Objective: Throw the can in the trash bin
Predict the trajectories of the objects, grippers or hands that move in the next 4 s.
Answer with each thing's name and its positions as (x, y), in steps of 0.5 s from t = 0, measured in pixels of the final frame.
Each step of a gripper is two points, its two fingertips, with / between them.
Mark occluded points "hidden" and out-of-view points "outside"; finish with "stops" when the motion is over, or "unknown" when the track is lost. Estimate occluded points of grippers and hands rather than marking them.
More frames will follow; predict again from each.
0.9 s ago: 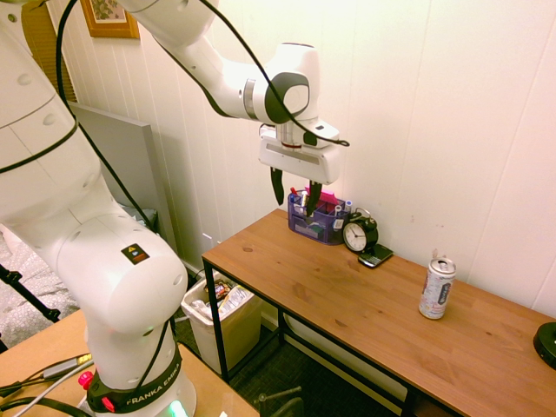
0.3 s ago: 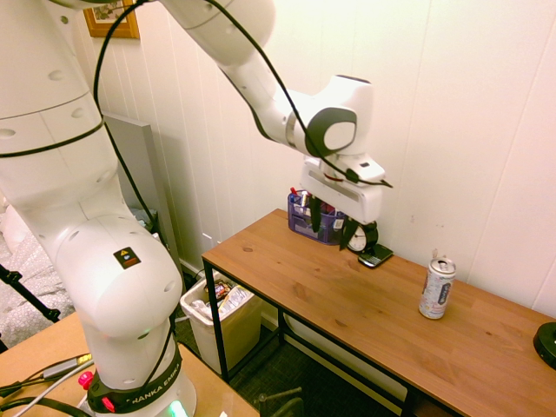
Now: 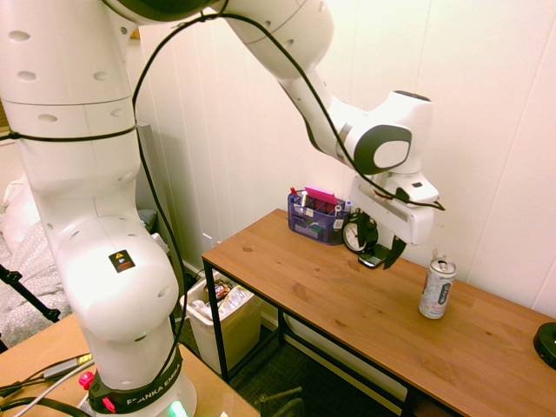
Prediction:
silver drink can: (437, 288) (437, 288) (437, 288) (435, 285) (428, 273) (358, 212) (269, 170) (228, 160) (219, 154)
gripper: (390, 268)/(367, 248) (431, 293)/(409, 270) (457, 292)/(434, 268) (449, 292)/(429, 271) (443, 284)/(430, 271) (360, 207)/(346, 200) (260, 160)/(247, 157) (231, 158)/(218, 155) (224, 150)/(210, 149)

